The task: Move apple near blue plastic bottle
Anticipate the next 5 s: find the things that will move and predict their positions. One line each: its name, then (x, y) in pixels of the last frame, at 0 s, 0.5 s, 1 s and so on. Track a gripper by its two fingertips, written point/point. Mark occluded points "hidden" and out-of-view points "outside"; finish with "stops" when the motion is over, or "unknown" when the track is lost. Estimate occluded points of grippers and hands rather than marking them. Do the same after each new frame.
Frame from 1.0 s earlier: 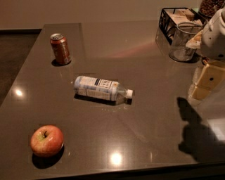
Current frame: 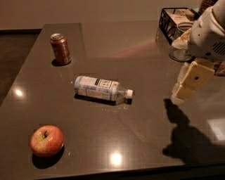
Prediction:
robot gripper: (176, 102)/(173, 45) (156, 110)/(154, 52) (140, 124)/(135, 62) (133, 133)/(125, 67) (129, 134)/(121, 67) (110, 142)/(103, 73) (92, 151)/(88, 79) (81, 157)/(77, 85) (76, 161)/(71, 90) (68, 166)/(64, 96) (57, 172)/(56, 107)

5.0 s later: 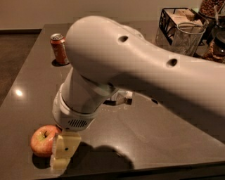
red apple: (47, 141) (47, 141) (48, 140) (49, 138) (56, 129) (73, 118) (88, 111) (97, 110) (104, 109) (108, 107) (109, 107)
robot gripper: (57, 172)/(56, 107) (51, 174)/(52, 112) (49, 168)/(52, 118) (48, 158)/(52, 124) (54, 146)/(59, 118) (69, 134)/(76, 108) (82, 127)/(91, 102) (89, 124)/(102, 101) (94, 121)/(110, 99) (96, 119)/(114, 98) (97, 119)/(115, 98)

